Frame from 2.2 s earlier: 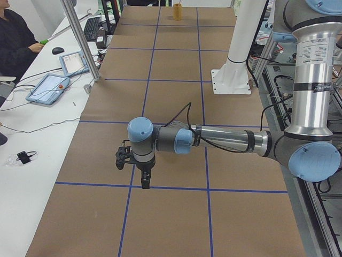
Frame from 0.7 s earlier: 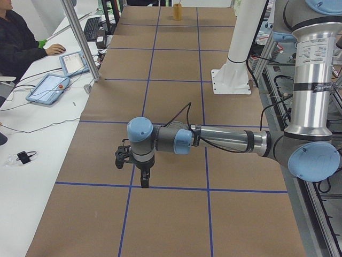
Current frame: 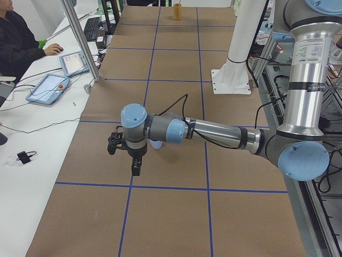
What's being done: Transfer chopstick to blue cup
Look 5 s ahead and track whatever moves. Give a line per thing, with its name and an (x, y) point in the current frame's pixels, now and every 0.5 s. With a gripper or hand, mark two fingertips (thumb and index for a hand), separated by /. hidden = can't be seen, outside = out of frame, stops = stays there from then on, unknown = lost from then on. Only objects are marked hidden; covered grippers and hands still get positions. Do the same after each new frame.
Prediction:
blue cup: (156, 139) (156, 139) (156, 139) (156, 139) (156, 139) (157, 140) (152, 120) (147, 98) (147, 84) (154, 79) (160, 74)
robot's left gripper: (139, 175)/(141, 157) (134, 149)/(135, 133) (144, 140)/(145, 126) (150, 148)/(151, 134) (153, 149)/(154, 136) (154, 147)/(154, 141) (155, 136)/(156, 136) (145, 107)/(145, 107) (149, 78)/(149, 78) (158, 65)/(158, 64) (164, 68)/(164, 68)

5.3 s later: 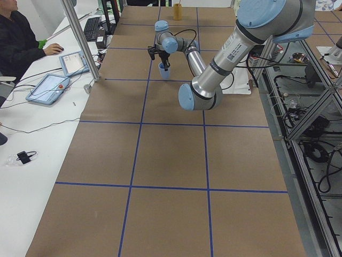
robot's left gripper: (166, 71)/(166, 71) (161, 73)/(161, 73) (160, 73)/(159, 72) (158, 73)/(156, 68) (156, 65)/(152, 56) (156, 64)/(152, 55) (157, 66)/(152, 56) (157, 67)/(152, 58) stops

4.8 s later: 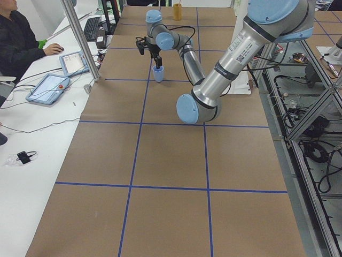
person's hand: (59, 52)/(64, 50) (59, 52)/(64, 50) (59, 52)/(64, 50) (58, 51)/(64, 50) (56, 48)/(63, 50) (54, 46)/(61, 49) stops
robot's right gripper: (173, 0)/outside (174, 3)/outside (176, 5)/(181, 1) (178, 5)/(181, 3) (179, 5)/(180, 5) (179, 4)/(180, 3) (180, 0)/outside outside outside outside outside

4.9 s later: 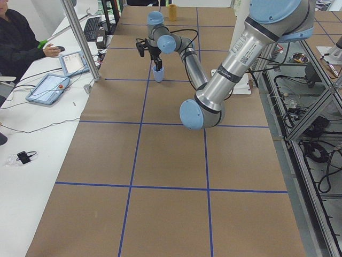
pink chopstick: hidden (152, 3) (151, 12) (150, 26) (154, 38) (158, 46) (162, 54) (164, 59) (164, 63) (164, 65) (163, 67)
robot's left gripper: (157, 71)/(152, 61) (144, 88)/(142, 76) (136, 115)/(138, 102) (135, 136)/(138, 121) (135, 140)/(139, 126) (134, 144)/(138, 129) stops
robot's right gripper: outside outside outside (158, 19)/(159, 19) (164, 30)/(164, 30) (170, 42)/(170, 42) (172, 47)/(172, 46) (173, 51)/(173, 51) (173, 55)/(175, 54) (170, 54)/(173, 51) (159, 41)/(162, 39)

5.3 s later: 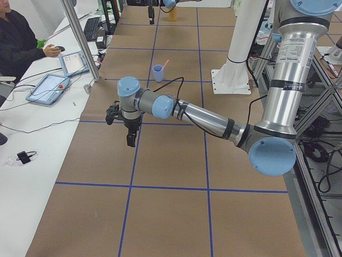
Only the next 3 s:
robot's left gripper: (133, 146)/(137, 131) (132, 146)/(137, 131) (136, 155)/(141, 140) (136, 163)/(140, 147) (135, 174)/(139, 157) (137, 181)/(140, 163) (137, 182)/(141, 164)
robot's right gripper: (152, 26)/(153, 26) (151, 15)/(153, 14) (152, 11)/(154, 9) (160, 4)/(162, 1) (170, 3)/outside (175, 2)/outside outside

